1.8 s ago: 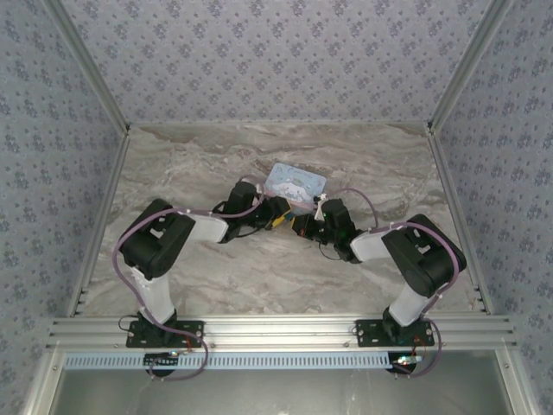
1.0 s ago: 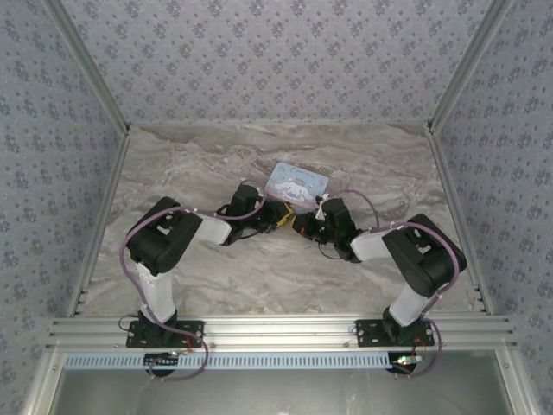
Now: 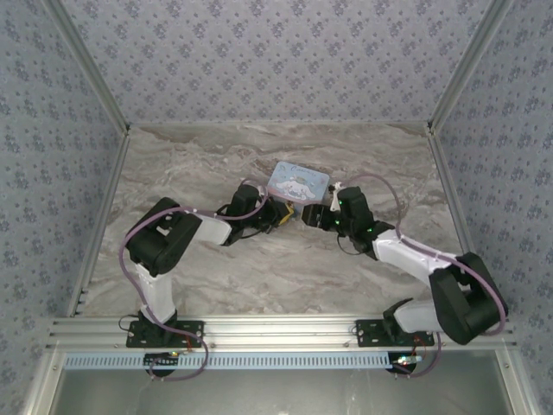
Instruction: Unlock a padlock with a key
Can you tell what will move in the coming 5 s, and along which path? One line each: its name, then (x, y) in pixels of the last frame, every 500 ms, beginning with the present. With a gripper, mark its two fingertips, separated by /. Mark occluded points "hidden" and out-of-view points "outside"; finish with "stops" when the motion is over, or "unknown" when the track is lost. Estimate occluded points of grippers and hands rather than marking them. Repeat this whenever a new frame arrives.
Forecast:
robot's right gripper: (304, 212)/(320, 214) (337, 193)/(362, 198) (358, 198)/(376, 212) (330, 214)/(356, 213) (305, 240)/(326, 214) (302, 241)/(311, 219) (298, 230)/(303, 218) (295, 223)/(298, 217) (294, 220)/(296, 216) stops

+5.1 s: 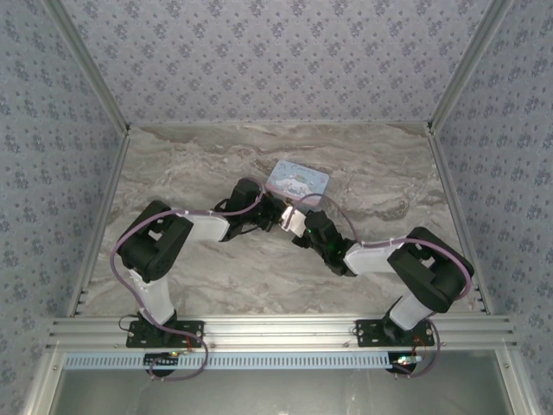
small teal padlock: hidden hidden hidden (293, 214) (293, 214) hidden hidden hidden (302, 214) (308, 214) (307, 217)
small silver key: hidden hidden hidden (296, 219) (296, 219) hidden hidden hidden hidden (309, 222) (307, 224)
robot's left gripper: (291, 209)/(291, 209) (292, 210)/(292, 210) (293, 212)/(293, 212) (294, 212)/(294, 212) (294, 212)/(294, 212) (294, 213)/(294, 212) (293, 212)/(293, 212) (291, 213)/(293, 210) (274, 200)/(279, 191) (262, 190)/(269, 178) (254, 180)/(261, 167)
robot's right gripper: (294, 217)/(294, 217) (296, 219)/(296, 218) (301, 221)/(301, 220) (301, 221)/(311, 218) (297, 229)/(310, 218) (292, 222)/(301, 214) (296, 220)/(296, 219) (296, 220)/(296, 220) (302, 223)/(302, 223) (308, 224)/(308, 224) (309, 225)/(310, 226)

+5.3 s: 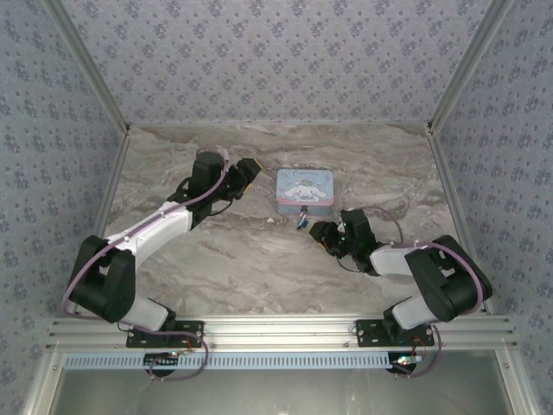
light blue tin box: (305, 192) (305, 192) (305, 192) (305, 191) (303, 190) (303, 190) (303, 190) (303, 190) (301, 191) (298, 191) (294, 191)
small teal padlock: (303, 220) (303, 221) (303, 221) (303, 221) (301, 219) (300, 219) (299, 218) (299, 218) (303, 217) (310, 213) (317, 207)
small silver key: (299, 228) (299, 228) (299, 228) (299, 228) (297, 226) (295, 226) (296, 227) (296, 227) (299, 226) (306, 221) (313, 216)
robot's left gripper: (251, 180)/(260, 167) (253, 180)/(265, 170) (265, 189)/(277, 179) (273, 196)/(284, 187) (272, 198)/(283, 190) (272, 198)/(282, 191) (272, 199)/(282, 191) (271, 198)/(282, 191) (269, 202)/(280, 194) (271, 207)/(281, 200) (267, 207)/(276, 199)
robot's right gripper: (310, 231)/(317, 238) (304, 214)/(321, 223) (296, 209)/(313, 217) (291, 209)/(307, 215) (290, 207)/(301, 212) (295, 209)/(302, 212) (299, 210)/(303, 212) (302, 213)/(302, 213) (306, 213)/(306, 213) (315, 207)/(315, 208) (323, 203)/(323, 203)

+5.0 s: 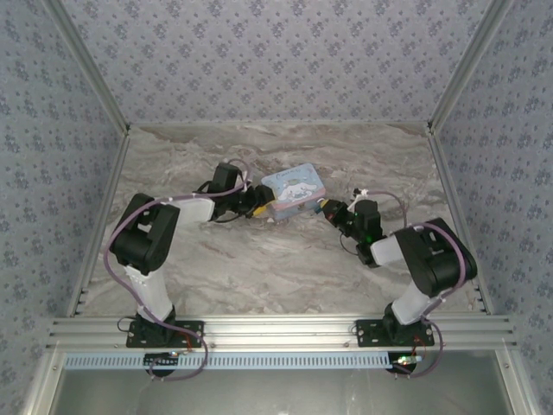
small teal padlock: (318, 207) (319, 219) (311, 238) (311, 263) stops
small silver key: (314, 215) (316, 228) (311, 248) (312, 272) stops
robot's left gripper: (266, 207)/(276, 199) (253, 197)/(263, 188) (223, 166)/(238, 156) (206, 164)/(222, 153) (201, 160)/(220, 151) (179, 157)/(205, 153) (154, 179)/(186, 171) (150, 188)/(182, 179) (153, 192)/(185, 183) (152, 200)/(184, 192) (151, 203)/(183, 196)
robot's right gripper: (323, 203)/(323, 203) (323, 212)/(323, 212) (313, 232)/(313, 232) (310, 257)/(311, 257) (307, 253)/(314, 253) (316, 229)/(336, 226) (359, 210)/(392, 212) (375, 210)/(409, 214) (380, 216)/(411, 221) (376, 205)/(406, 208) (368, 195)/(398, 196)

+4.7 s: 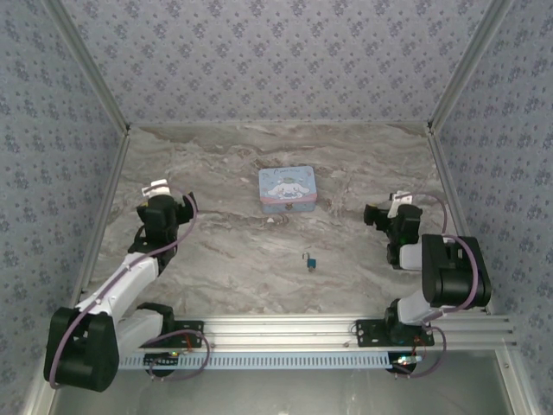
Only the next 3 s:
robot's left gripper: (152, 202)/(184, 194) (152, 202)/(184, 196) (171, 202)/(201, 203) (166, 200)/(196, 200) (162, 201)/(192, 200) (162, 201)/(192, 201) (155, 194)/(185, 192)
robot's right gripper: (372, 205)/(401, 207) (368, 196)/(398, 197) stops

